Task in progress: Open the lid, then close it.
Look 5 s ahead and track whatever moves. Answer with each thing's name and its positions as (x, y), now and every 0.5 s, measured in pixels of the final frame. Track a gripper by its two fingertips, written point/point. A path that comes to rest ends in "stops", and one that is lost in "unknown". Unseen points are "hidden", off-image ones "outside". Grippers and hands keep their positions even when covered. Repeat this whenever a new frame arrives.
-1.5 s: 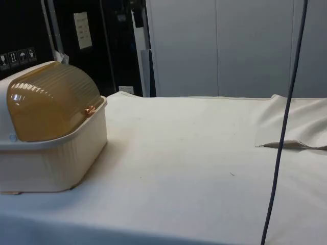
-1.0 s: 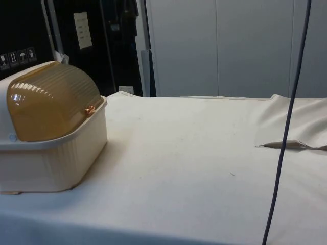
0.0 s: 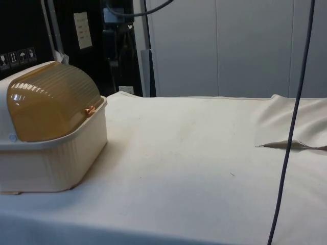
translucent amber lid: (52, 101) (52, 101) (52, 101) (52, 101) (52, 101) (52, 101) (52, 101) (52, 101) (51, 101) (49, 100) (44, 97)
black two-finger gripper: (114, 66)/(128, 65) (110, 80)/(121, 77) (105, 94)/(115, 88) (102, 103)/(109, 98) (102, 108)/(104, 106) (98, 115)/(101, 112) (96, 116)/(98, 113) (95, 115)/(97, 112) (93, 114)/(96, 111) (91, 114)/(94, 111) (86, 104)/(89, 102)

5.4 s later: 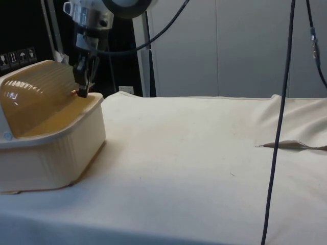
translucent amber lid: (41, 94) (36, 92) (29, 91) (23, 92) stops
black two-finger gripper: (82, 97)/(85, 94) (73, 87)/(77, 85) (60, 78)/(64, 76) (47, 69)/(50, 67) (39, 54)/(43, 53) (32, 40)/(36, 40) (26, 32)/(30, 32) (20, 33)/(24, 33) (14, 37)/(18, 37) (8, 41)/(13, 41) (8, 45)/(13, 44)

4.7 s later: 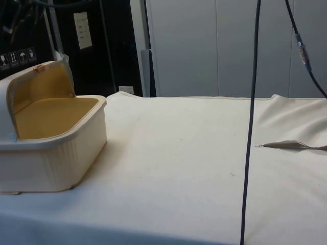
translucent amber lid: (21, 92) (21, 92) (21, 92) (21, 92) (21, 92) (23, 92) (31, 91) (39, 93) (48, 98) (52, 101) (52, 101)
black two-finger gripper: (5, 42)/(10, 42) (10, 46)/(15, 46) (16, 50)/(20, 49) (21, 57)/(26, 56) (27, 64)/(31, 63) (36, 68)/(40, 67) (48, 73)/(52, 71) (65, 82)/(68, 80) (80, 94)/(83, 91) (94, 102)/(97, 99) (100, 97)/(103, 95)

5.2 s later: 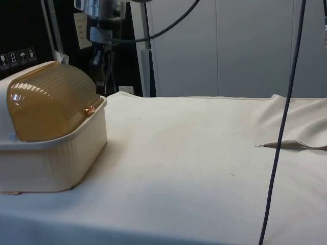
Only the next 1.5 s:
black two-finger gripper: (101, 94)/(104, 92) (100, 83)/(103, 82) (100, 84)/(103, 83) (96, 85)/(106, 81)

